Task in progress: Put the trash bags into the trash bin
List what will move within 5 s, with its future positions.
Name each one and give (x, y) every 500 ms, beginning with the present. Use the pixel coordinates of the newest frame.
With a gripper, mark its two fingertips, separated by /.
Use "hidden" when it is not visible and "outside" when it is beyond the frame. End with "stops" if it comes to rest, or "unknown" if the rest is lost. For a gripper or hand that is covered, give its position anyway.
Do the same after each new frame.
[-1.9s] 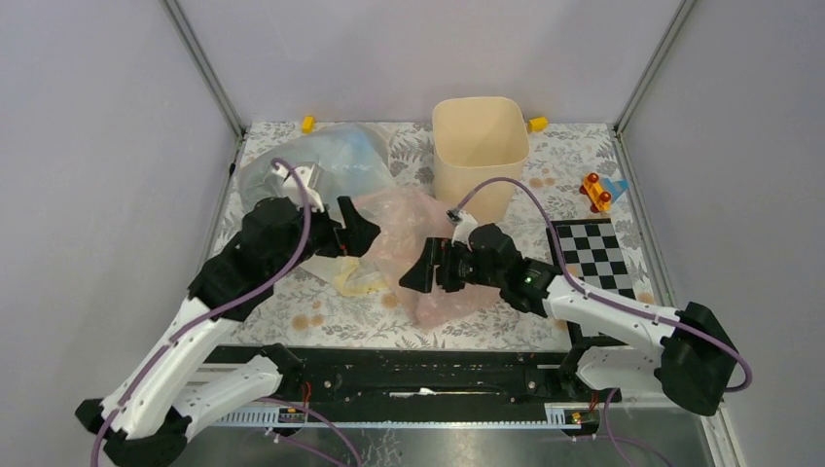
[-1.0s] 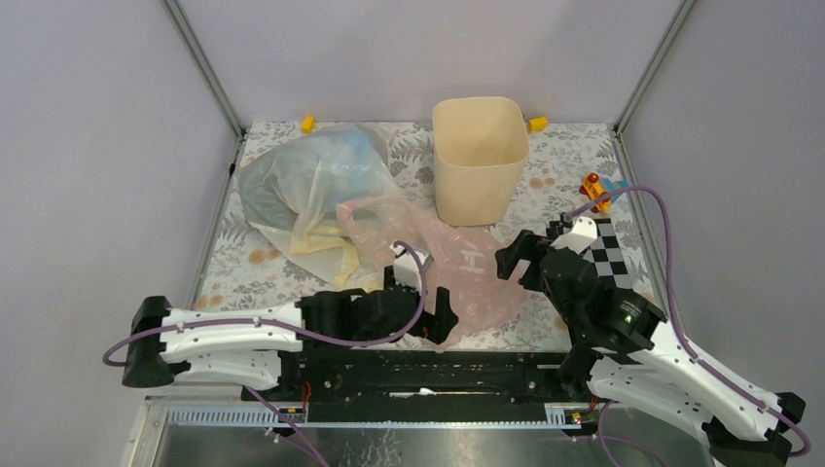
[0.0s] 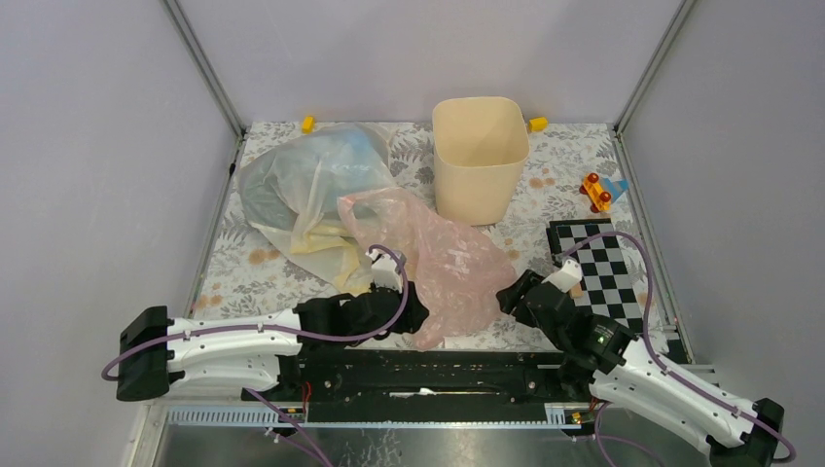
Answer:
pink plastic trash bag: (432, 264) (432, 264) (425, 259) (428, 262) (427, 263) (428, 264) (427, 263) (428, 261) (438, 228) (398, 138) (428, 124)
robot's left gripper: (413, 308)/(427, 311) (389, 306)/(391, 307) (352, 289)/(368, 287) (387, 308)/(416, 319) (356, 310)/(388, 314) (371, 313)/(403, 319) (372, 320)/(372, 320) (367, 297)/(367, 297) (354, 212)/(354, 212) (338, 103)/(338, 103) (391, 76)/(391, 76)
robot's right gripper: (498, 293)/(516, 300) (510, 294)/(510, 294) (512, 292)/(512, 292) (511, 291)/(511, 291) (513, 288)/(513, 288) (515, 286)/(515, 286) (515, 285)/(515, 285) (523, 275)/(523, 275) (523, 193)/(523, 193) (503, 94)/(503, 94) (549, 50)/(549, 50)

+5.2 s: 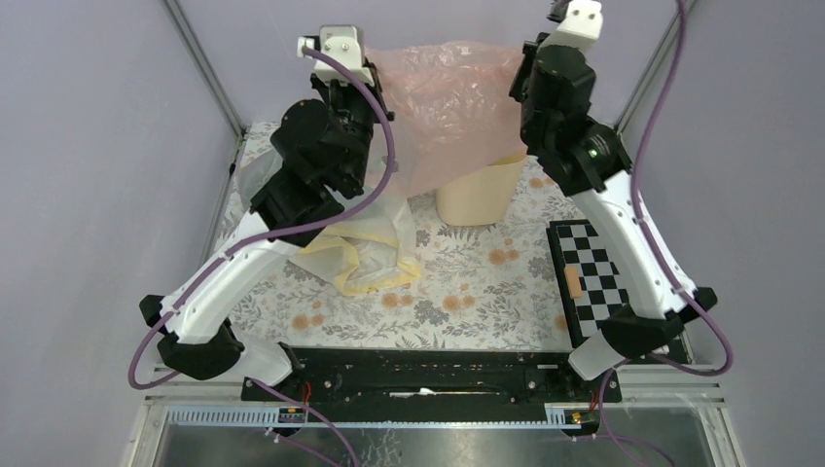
pink plastic trash bag: (438, 119) (445, 125) (455, 135) (449, 130) (449, 117) (462, 107) (465, 107) (463, 111) (464, 115) stops
robot's left gripper: (375, 62)/(375, 62) (411, 67)/(411, 67) (447, 77)/(447, 77) (485, 70)/(485, 70) (511, 66)/(511, 66) (450, 72)/(488, 76) (345, 79)/(381, 71) (366, 93)/(376, 90) (392, 104)/(392, 104) (407, 106)/(407, 106) (403, 90)/(403, 90)
robot's right gripper: (535, 60)/(535, 60) (498, 120)/(498, 120) (501, 133)/(512, 135) (504, 121)/(538, 115) (488, 118)/(505, 114) (520, 115)/(520, 115) (512, 123)/(513, 122) (510, 130)/(512, 130) (512, 131)/(526, 131) (520, 123)/(556, 126) (521, 107)/(558, 113)

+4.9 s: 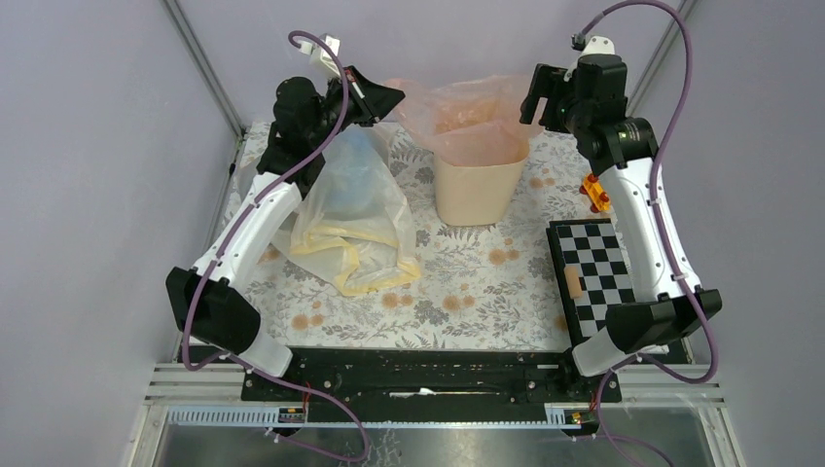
pink plastic trash bag: (467, 120) (470, 119) (473, 128) (471, 141) (473, 143) (474, 142) (479, 141) (487, 140) (487, 137) (485, 138) (482, 144)
robot's left gripper: (403, 92)/(403, 92) (401, 95)/(401, 95) (388, 143)/(388, 143) (380, 164)/(380, 164) (387, 163)/(387, 163) (396, 157)/(407, 151) (397, 129)/(412, 124) (405, 129)/(409, 127) (404, 133)/(405, 132) (411, 135)/(413, 134) (434, 144)/(436, 143)
robot's right gripper: (524, 106)/(562, 111) (545, 116)/(548, 116) (573, 141)/(573, 141) (579, 175)/(579, 175) (564, 170)/(564, 170) (552, 156)/(569, 159) (544, 130)/(582, 131) (531, 109)/(555, 103) (534, 94)/(534, 94) (517, 106)/(517, 106) (511, 130)/(511, 130)

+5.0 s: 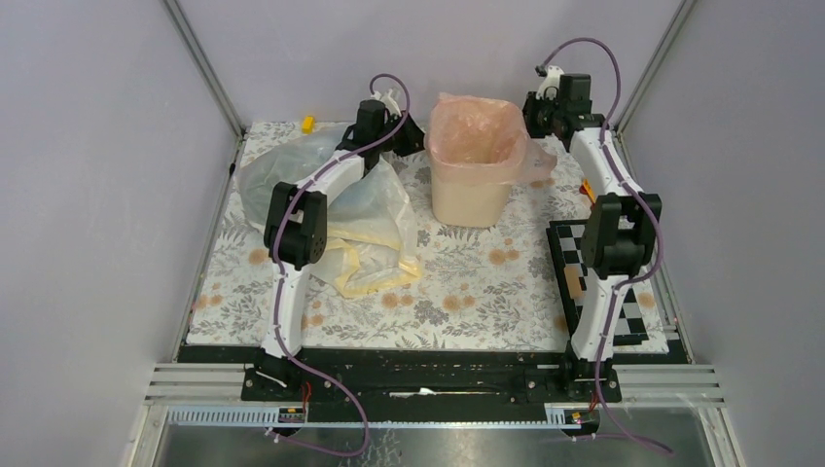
pink plastic trash bag: (482, 142) (483, 178) (483, 181) stops
cream trash bin: (476, 163) (476, 195) stops
robot's left gripper: (433, 144)/(435, 143) (453, 169)/(453, 169) (446, 185)/(446, 185) (440, 188)/(440, 188) (439, 186)/(439, 186) (438, 194)/(438, 194) (439, 199)/(439, 199) (414, 195)/(427, 192) (393, 182)/(410, 176) (401, 170)/(419, 165) (417, 179)/(434, 175)
robot's right gripper: (510, 129)/(510, 129) (526, 167)/(526, 167) (525, 178)/(525, 178) (532, 173)/(560, 181) (535, 197)/(560, 210) (523, 221)/(528, 225) (510, 230)/(517, 236) (529, 211)/(554, 226) (557, 154)/(561, 155) (480, 167)/(480, 167) (477, 190)/(477, 190)

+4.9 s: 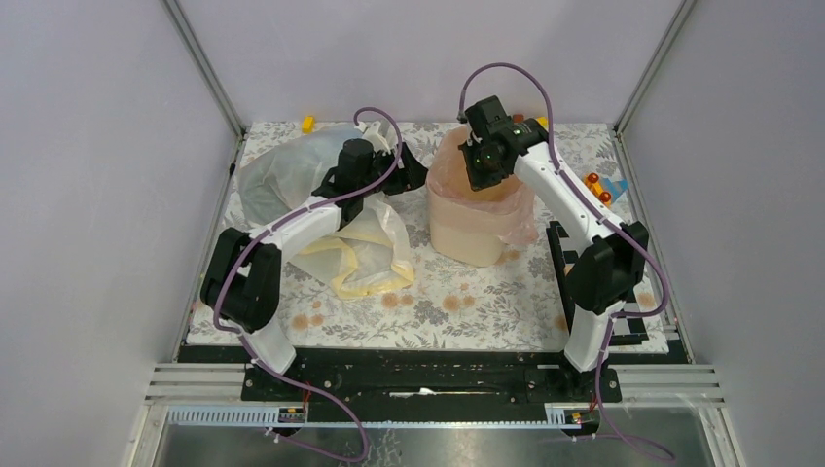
pink plastic trash bag: (482, 184) (488, 185) (494, 184) (499, 184) (502, 183) stops
cream trash bin: (480, 196) (484, 197) (491, 197) (496, 196) (499, 195) stops
robot's left gripper: (416, 179)/(434, 175) (419, 182)/(437, 178) (428, 187)/(446, 183) (431, 188)/(448, 185) (436, 188)/(452, 185) (438, 190)/(453, 186) (439, 191)/(455, 188) (439, 191)/(455, 188) (439, 191)/(455, 188) (433, 191)/(452, 188) (416, 169)/(444, 168)
robot's right gripper: (476, 188)/(476, 188) (480, 213)/(480, 213) (479, 228)/(479, 228) (478, 240)/(478, 240) (477, 245)/(477, 245) (480, 242)/(480, 242) (485, 226)/(485, 226) (481, 228)/(481, 228) (487, 213)/(487, 213) (494, 187)/(495, 187) (520, 150)/(564, 149)

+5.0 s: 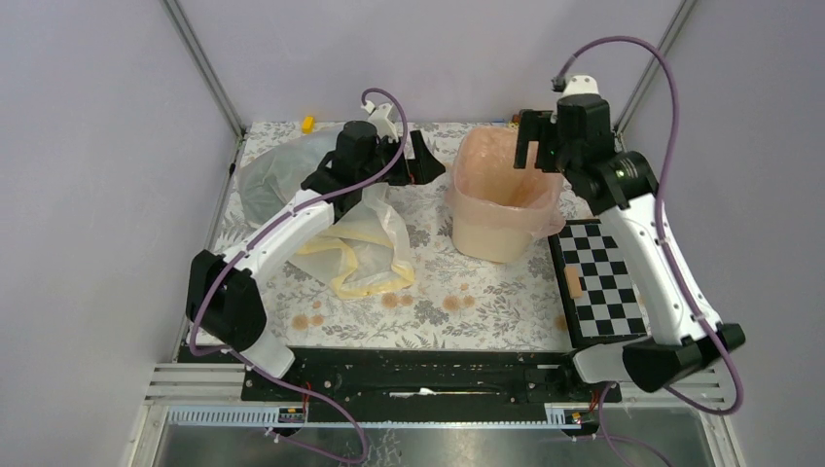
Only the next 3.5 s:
robot's left gripper: (416, 169)/(444, 168) (415, 177)/(447, 180) (383, 232)/(412, 238) (369, 231)/(401, 239) (314, 216)/(349, 214) (293, 226)/(327, 223) (287, 222)/(320, 219) (287, 220)/(321, 216)
robot's right gripper: (521, 150)/(565, 150) (547, 191)/(591, 199) (556, 234)/(597, 243) (543, 249)/(580, 257) (562, 241)/(597, 254) (549, 221)/(584, 230) stops

